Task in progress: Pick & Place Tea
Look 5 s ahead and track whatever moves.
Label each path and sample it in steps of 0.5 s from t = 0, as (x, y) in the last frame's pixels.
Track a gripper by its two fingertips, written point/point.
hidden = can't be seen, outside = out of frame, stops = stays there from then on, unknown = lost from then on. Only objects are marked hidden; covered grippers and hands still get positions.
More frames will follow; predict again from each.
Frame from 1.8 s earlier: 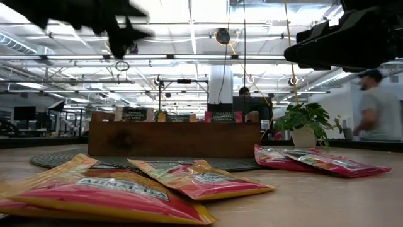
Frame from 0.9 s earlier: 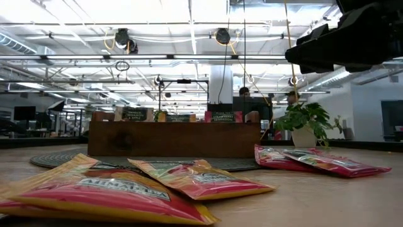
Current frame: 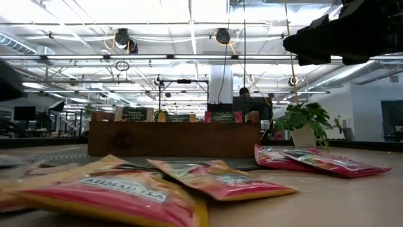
orange mango tea packet: (219, 179) (229, 181) stops
red strawberry tea packet: (335, 163) (335, 163) (335, 163) (335, 163) (335, 163) (335, 163) (335, 163) (333, 162) (328, 158) (332, 159) (334, 159)
pale pink tea packet: (9, 166) (26, 162) stops
right gripper: (284, 44)/(299, 62) (289, 45)/(302, 62) (302, 25)/(309, 52) (296, 59)/(302, 75) (290, 94)/(295, 98) (288, 125)/(293, 120) (302, 147)/(307, 141) (309, 164)/(314, 158) (313, 159)/(321, 157) (350, 139)/(362, 145) (366, 114)/(387, 125)

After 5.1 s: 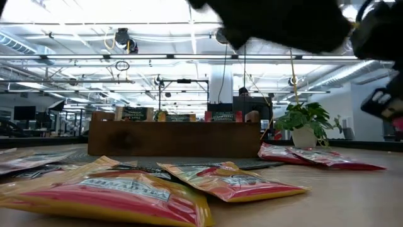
red strawberry tea packet: (401, 125) (331, 92) (268, 82) (252, 93) (238, 101) (236, 100) (243, 87) (247, 95) (250, 108) (254, 121) (255, 134)
wooden tea box: (174, 137) (174, 137) (180, 137) (194, 137) (205, 137) stops
red strawberry tea packet: (334, 159) (334, 159) (337, 159) (343, 159) (348, 160) stops
red strawberry tea packet: (295, 154) (295, 154) (298, 155) (305, 156) (312, 156) (312, 156) (312, 156) (312, 156) (312, 156) (315, 157) (315, 157)
left gripper: outside (174, 46)/(159, 52) (108, 9)/(82, 32) (96, 14)/(75, 44) (84, 17)/(68, 54) (78, 15)/(62, 53) (77, 14)/(61, 53) (81, 16)/(64, 54) (86, 19)/(68, 55) stops
right gripper: (364, 107)/(387, 119) (333, 71)/(323, 65) (265, 71)/(268, 66) (241, 88)/(244, 84) (220, 102)/(224, 98) (217, 102)/(222, 98) (229, 81)/(235, 77) (233, 88)/(240, 84) (236, 102)/(242, 98) (239, 117)/(246, 114) (237, 115)/(251, 115)

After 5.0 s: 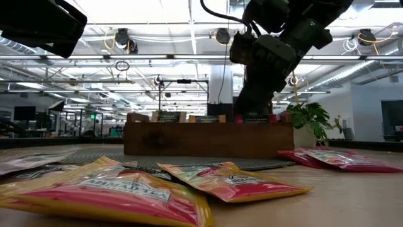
red strawberry tea packet: (255, 134) (255, 134) (254, 135) (251, 136) stops
orange mango tea packet: (115, 192) (115, 192) (115, 192) (115, 192) (115, 192) (115, 192) (117, 192) (132, 191) (159, 185) (186, 179) (207, 173)
orange mango tea packet: (232, 181) (232, 181) (232, 181) (232, 181) (232, 181) (232, 181) (232, 181) (237, 181) (255, 180) (274, 178) (282, 174)
orange mango tea packet: (77, 194) (77, 194) (77, 194) (77, 194) (77, 194) (77, 194) (82, 194) (104, 191) (117, 186) (131, 181) (146, 178)
left gripper: (86, 19)/(68, 55) (86, 18)/(69, 55) (91, 25)/(76, 48) (101, 42)/(91, 33) (104, 44)/(75, 63) (119, 40)/(99, 78) (95, 33)/(120, 68) (103, 83)/(126, 110) (124, 117)/(141, 130) (146, 151)/(156, 151) (169, 173)/(175, 164)
right gripper: (237, 115)/(251, 115) (251, 85)/(259, 67) (260, 91)/(265, 71) (256, 124)/(261, 116) (251, 107)/(263, 92) (271, 70)/(279, 88) (284, 109)/(274, 83) (264, 104)/(267, 88) (250, 117)/(253, 104) (235, 131)/(239, 119) (227, 142)/(231, 133)

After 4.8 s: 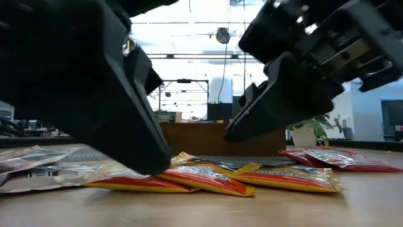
orange mango tea packet: (201, 175) (215, 171) (229, 166) (230, 151) (233, 117) (236, 80) (233, 77) (223, 80) (212, 68) (217, 70) (220, 79)
orange mango tea packet: (285, 178) (278, 168) (272, 159) (283, 170) (310, 186) (337, 199) stops
orange mango tea packet: (140, 178) (154, 178) (168, 177) (142, 183) (122, 186) (115, 186) stops
left gripper: (159, 172)/(165, 163) (183, 175)/(190, 167) (208, 178)/(215, 171) (193, 176)/(201, 169) (185, 121)/(193, 107) (192, 52)/(199, 31) (212, 58)/(209, 52) (210, 68)/(209, 63) (195, 59)/(198, 53) (201, 63)/(204, 57) (197, 67)/(200, 60)
right gripper: (227, 139)/(230, 129) (227, 146)/(232, 140) (227, 154)/(234, 150) (227, 149)/(232, 141) (235, 114)/(239, 106) (246, 71)/(249, 65) (243, 68)/(246, 63) (244, 70)/(250, 53) (258, 37)/(270, 67) (257, 34)/(273, 75) (251, 53)/(263, 77)

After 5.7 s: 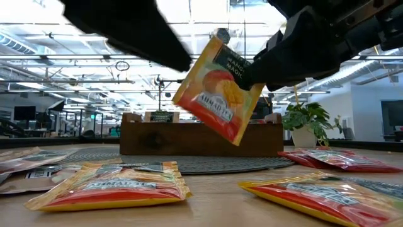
orange mango tea packet: (222, 90) (212, 97) (202, 105) (195, 108) (197, 97) (198, 101) (197, 112) (198, 114) (200, 119) stops
left gripper: (185, 69)/(189, 62) (127, 51)/(130, 42) (69, 33)/(72, 23) (24, 20)/(27, 9) (37, 28)/(42, 15) (36, 33)/(42, 20) (22, 33)/(29, 20) (29, 35)/(36, 23) (40, 38)/(47, 26) (53, 42)/(60, 30) (48, 41)/(55, 29)
right gripper: (242, 84)/(247, 78) (229, 93)/(233, 88) (216, 102)/(220, 97) (206, 106)/(210, 101) (207, 92)/(211, 88) (207, 96)/(211, 92) (206, 110)/(210, 106) (208, 113)/(212, 109) (210, 119)/(214, 115) stops

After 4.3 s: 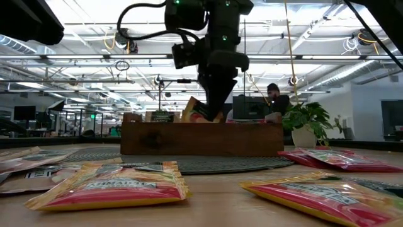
orange mango tea packet: (200, 120) (200, 118) (200, 117) (201, 116) (208, 113) (204, 100) (194, 67) (204, 66) (200, 63) (191, 58) (182, 53)
left gripper: (55, 43)/(62, 30) (50, 42)/(57, 29) (45, 41)/(51, 28) (43, 40)/(49, 28) (43, 40)/(49, 28) (69, 21)/(74, 13) (134, 24)/(140, 13) (157, 29)/(160, 19) (163, 38)/(166, 30) (168, 48)/(171, 41) (174, 59)/(177, 53)
right gripper: (210, 120)/(213, 117) (210, 119)/(214, 115) (211, 117)/(215, 113) (213, 116)/(217, 113) (221, 116)/(226, 112) (219, 103)/(224, 100) (214, 76)/(219, 72) (226, 78)/(232, 74) (227, 69)/(230, 61) (225, 54)/(224, 41) (223, 39)/(217, 22)

